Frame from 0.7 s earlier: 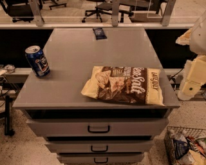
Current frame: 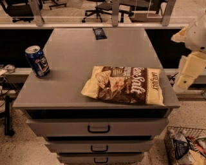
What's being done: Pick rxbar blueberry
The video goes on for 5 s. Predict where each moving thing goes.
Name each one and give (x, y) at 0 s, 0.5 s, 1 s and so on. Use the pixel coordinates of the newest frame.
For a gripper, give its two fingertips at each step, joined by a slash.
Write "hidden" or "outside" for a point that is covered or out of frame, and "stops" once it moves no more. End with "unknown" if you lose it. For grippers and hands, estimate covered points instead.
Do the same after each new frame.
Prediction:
robot gripper: (177, 90)/(172, 39) (159, 75)/(158, 29) (142, 59)/(144, 20) (130, 49)/(136, 14) (121, 44)/(130, 15) (106, 37)/(121, 16) (95, 33)/(111, 17) (92, 35)/(106, 21) (92, 37)/(103, 25) (93, 37)/(98, 30) (95, 35)/(98, 31)

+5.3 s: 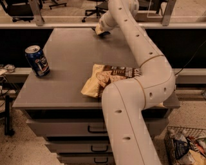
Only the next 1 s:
blue rxbar snack bar: (101, 31) (104, 20) (106, 8)
robot gripper: (97, 34)/(99, 30) (100, 22)/(102, 19) (102, 10)/(104, 7)

